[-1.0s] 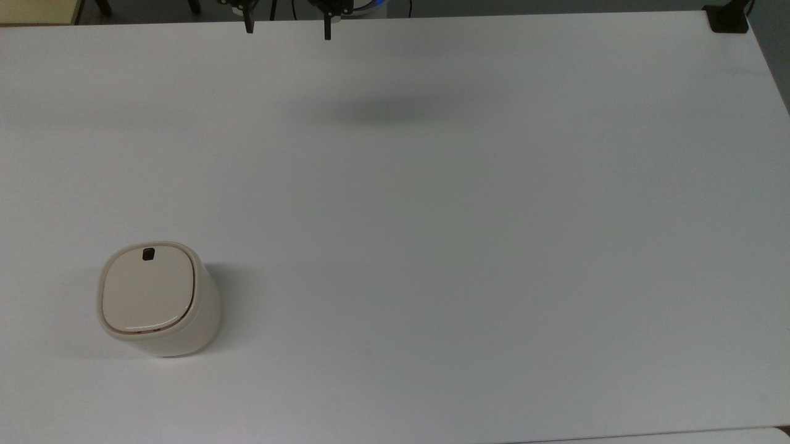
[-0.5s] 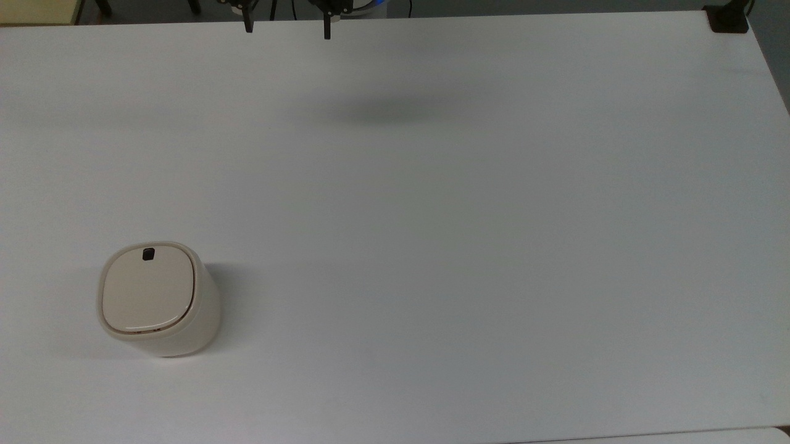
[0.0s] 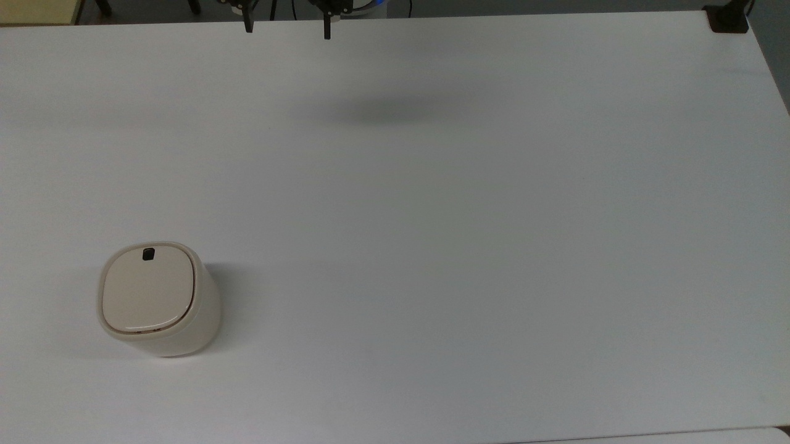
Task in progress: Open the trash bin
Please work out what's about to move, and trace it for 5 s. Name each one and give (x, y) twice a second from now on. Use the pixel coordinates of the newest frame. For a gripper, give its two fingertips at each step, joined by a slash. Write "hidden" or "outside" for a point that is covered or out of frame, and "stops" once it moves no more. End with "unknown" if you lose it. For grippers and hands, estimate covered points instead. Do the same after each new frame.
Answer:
gripper: (253, 32)/(323, 38) (252, 31)/(322, 38) (216, 31)/(287, 35) (188, 116)/(220, 119) (135, 202)/(135, 202) (130, 256)/(131, 257) (134, 268)/(134, 268) (136, 264)/(136, 265) (143, 259)/(143, 259) (114, 230)/(115, 230) (197, 110)/(202, 113)

